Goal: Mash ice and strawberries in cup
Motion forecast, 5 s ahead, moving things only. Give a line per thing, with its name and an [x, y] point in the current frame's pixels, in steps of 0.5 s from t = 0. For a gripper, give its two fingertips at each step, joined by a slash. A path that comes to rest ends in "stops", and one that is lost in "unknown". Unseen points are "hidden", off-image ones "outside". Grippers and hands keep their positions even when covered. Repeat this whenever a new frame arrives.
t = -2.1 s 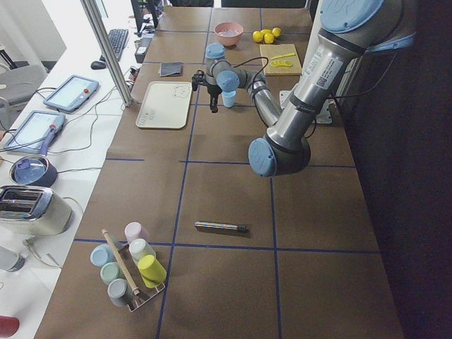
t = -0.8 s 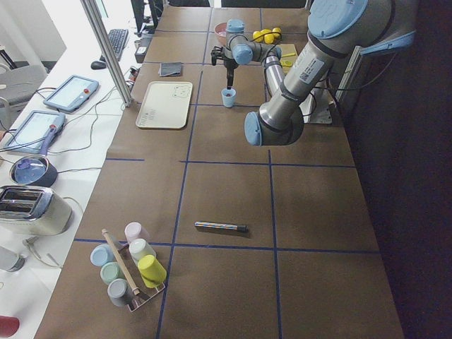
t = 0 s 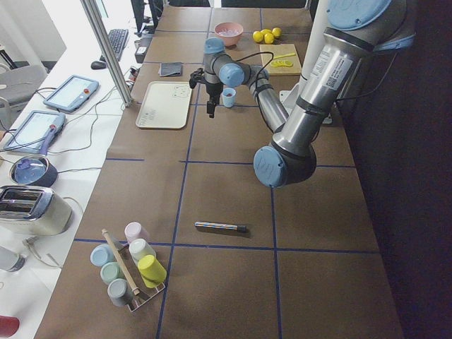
steel muddler with black tip: [221, 227] [221, 227] [221, 227] [221, 227] [221, 227] [221, 227] [221, 227] [221, 227] [215, 214] [207, 196] [198, 177]
robot's left gripper: [212, 119]/[217, 106] [191, 159]/[201, 143] [189, 203]/[199, 182] [188, 222]/[195, 200] [196, 225]/[201, 205] [200, 232]/[205, 212] [202, 236]/[207, 216] [204, 235]/[209, 217] [206, 231]/[208, 223] [202, 222]/[204, 216] [185, 179]/[188, 174]

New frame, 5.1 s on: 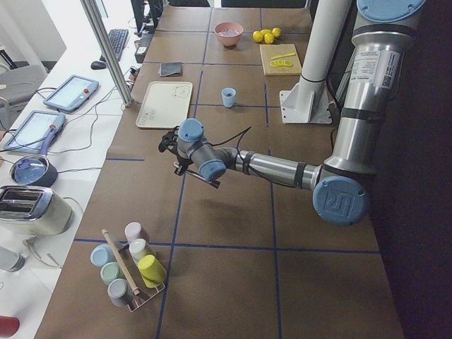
steel muddler with black tip: [197, 175] [205, 131] [213, 86] [220, 52] [225, 61] [228, 68] [230, 73] [232, 78] [230, 77] [228, 74] [223, 65]
robot's left gripper: [182, 173]/[186, 168] [173, 122]/[177, 118] [186, 84]/[192, 81] [209, 58]/[215, 57] [220, 52]/[225, 52] [225, 61]/[230, 60] [227, 65]/[232, 64] [229, 69]/[233, 68] [228, 71]/[233, 70] [224, 63]/[229, 62] [219, 53]/[224, 52]

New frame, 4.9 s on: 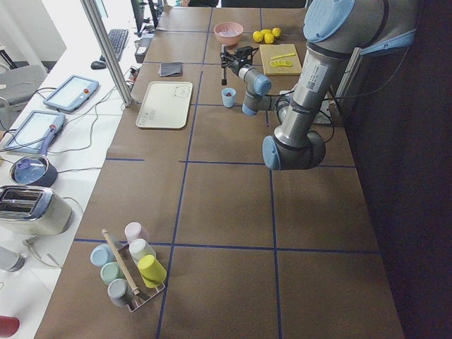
steel muddler with black tip: [224, 65] [218, 74] [214, 87] [210, 115] [209, 141] [213, 163] [216, 184] [218, 204] [219, 224] stops
robot's left gripper: [220, 54]/[225, 53] [212, 57]/[217, 56] [207, 76]/[211, 76] [203, 107]/[208, 107] [190, 136]/[195, 133] [194, 164]/[195, 159] [205, 199]/[206, 193] [205, 223]/[206, 217] [205, 229]/[206, 218] [203, 225]/[207, 205] [189, 235]/[196, 211]

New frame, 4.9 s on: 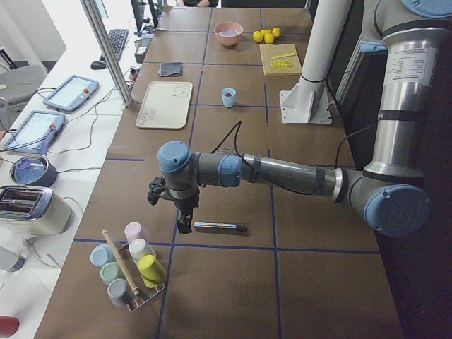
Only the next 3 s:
robot's left gripper: [190, 231]/[196, 208] [199, 246]/[203, 219] [202, 254]/[205, 227] [202, 258]/[205, 231] [204, 259]/[207, 232] [205, 260]/[208, 232] [209, 263]/[212, 236]

